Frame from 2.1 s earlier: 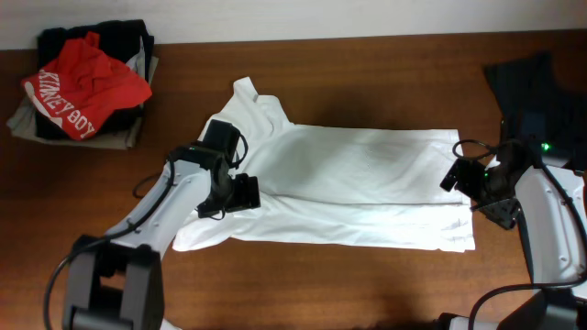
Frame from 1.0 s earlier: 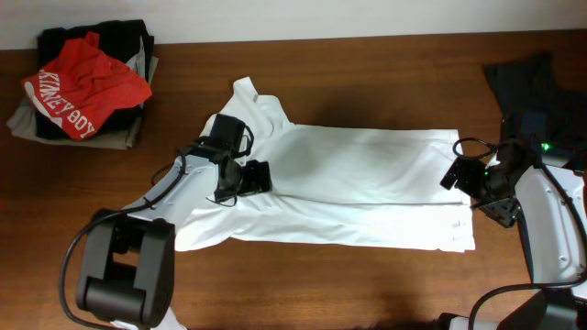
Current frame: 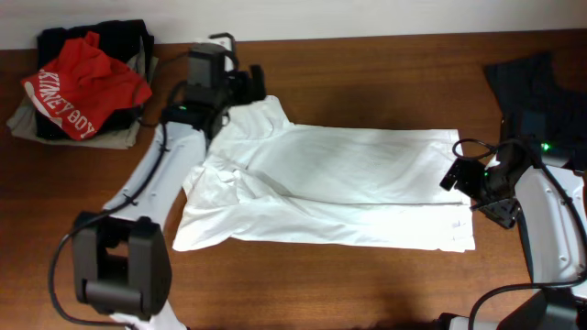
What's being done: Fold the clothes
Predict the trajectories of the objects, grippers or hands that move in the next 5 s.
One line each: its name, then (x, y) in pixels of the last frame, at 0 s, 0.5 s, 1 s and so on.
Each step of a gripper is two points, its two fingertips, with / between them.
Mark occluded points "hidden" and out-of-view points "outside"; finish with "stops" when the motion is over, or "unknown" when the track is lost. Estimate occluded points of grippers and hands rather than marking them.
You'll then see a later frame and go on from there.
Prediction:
robot's left gripper: (218, 78)/(260, 72) (204, 60)/(243, 61) (216, 88)/(251, 90) (224, 89)/(257, 93) (240, 90)/(246, 91) (231, 90)/(231, 90) (231, 91)/(231, 91) (230, 91)/(233, 92) (228, 91)/(234, 92) (231, 95)/(231, 95) (221, 87)/(221, 87)
robot's right gripper: (446, 188)/(487, 215) (442, 188)/(482, 215) (441, 190)/(481, 216) (441, 189)/(481, 216) (441, 186)/(482, 210) (452, 117)/(495, 131) (432, 124)/(463, 125) (428, 130)/(458, 130) (435, 127)/(450, 127) (457, 132)/(457, 132) (472, 130)/(472, 130)

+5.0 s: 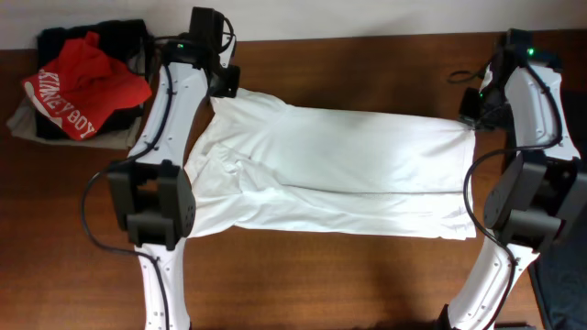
white t-shirt: (326, 170) (323, 185) (318, 193) (315, 201) (317, 205) stops
robot's left gripper: (222, 86)/(222, 86) (211, 128)/(211, 128) (200, 146)/(200, 146) (208, 181)/(208, 181) (203, 204)/(204, 204) (182, 202)/(215, 202) (177, 186)/(219, 186) (180, 183)/(222, 182) (188, 180)/(229, 177) stops
robot's right gripper: (471, 128)/(471, 128) (454, 153)/(454, 153) (478, 164)/(478, 164) (472, 203)/(472, 203) (483, 212)/(484, 212) (456, 201)/(500, 224) (479, 178)/(515, 206) (465, 176)/(494, 199) (452, 191)/(479, 214) (442, 214)/(445, 217) (463, 207)/(464, 207)

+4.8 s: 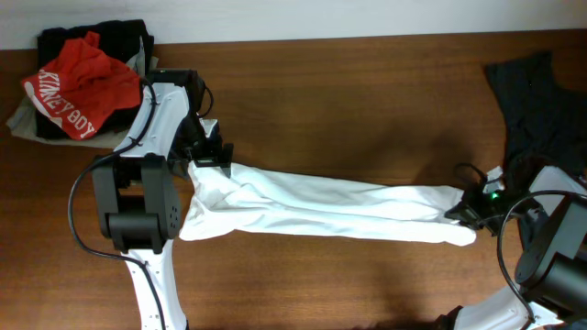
white t-shirt: (315, 207) (330, 201) (313, 201) (299, 201) (292, 201) stops
robot's right gripper: (449, 216)/(449, 217) (457, 191)/(457, 191) (410, 181)/(410, 181) (375, 179)/(375, 179) (340, 185)/(341, 185) (307, 184)/(344, 187) (336, 187)/(348, 188) (296, 205)/(306, 205) (337, 180)/(363, 184) (365, 229)/(383, 230) (376, 207)/(404, 210)

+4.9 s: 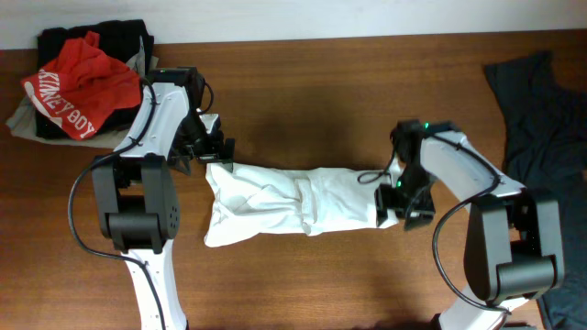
white t-shirt: (294, 201) (294, 201) (294, 201) (294, 201) (294, 201) (294, 201) (296, 201) (298, 201) (301, 201) (278, 196) (248, 186)
robot's left gripper: (192, 174)/(232, 170) (193, 173)/(232, 170) (193, 172)/(232, 169) (193, 172)/(232, 169) (177, 168)/(211, 155) (196, 168)/(225, 155) (198, 193)/(233, 182) (207, 210)/(240, 199) (241, 206)/(243, 205) (188, 187)/(188, 187) (218, 163)/(218, 163)
robot's right gripper: (378, 224)/(405, 227) (343, 191)/(366, 192) (307, 207)/(316, 207) (288, 194)/(319, 194) (388, 107)/(429, 122) (453, 104)/(492, 128) stops

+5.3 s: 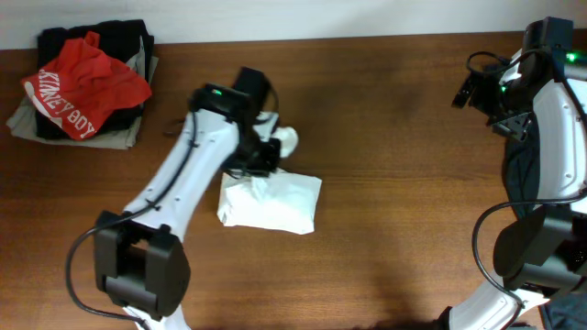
white t-shirt: (270, 192) (278, 196) (276, 197) (276, 197) (276, 197) (240, 164) (194, 122) (149, 81) (107, 62) (102, 69) (97, 77)
robot's left gripper: (266, 174)/(266, 174) (293, 195)/(307, 197) (254, 182)/(299, 185) (206, 166)/(241, 162) (223, 185)/(254, 181) (244, 192)/(259, 189) (214, 142)/(216, 141) (133, 82)/(134, 82) (78, 69)/(80, 68) (50, 86)/(62, 79) (8, 93)/(51, 68)

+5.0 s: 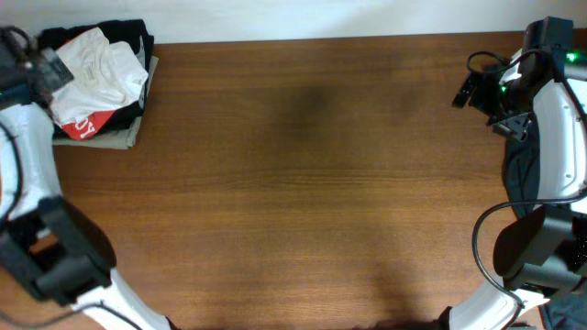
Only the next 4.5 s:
robot's left gripper: (8, 93)/(51, 68) (71, 81)/(108, 59) (82, 85)/(116, 63) stops
robot's right gripper: (454, 104)/(493, 128) (454, 95)/(492, 120) (437, 122)/(478, 148) (424, 143)/(468, 164) (417, 124)/(469, 129) (412, 186)/(459, 184) (408, 197)/(452, 193) (408, 199)/(452, 198) stops

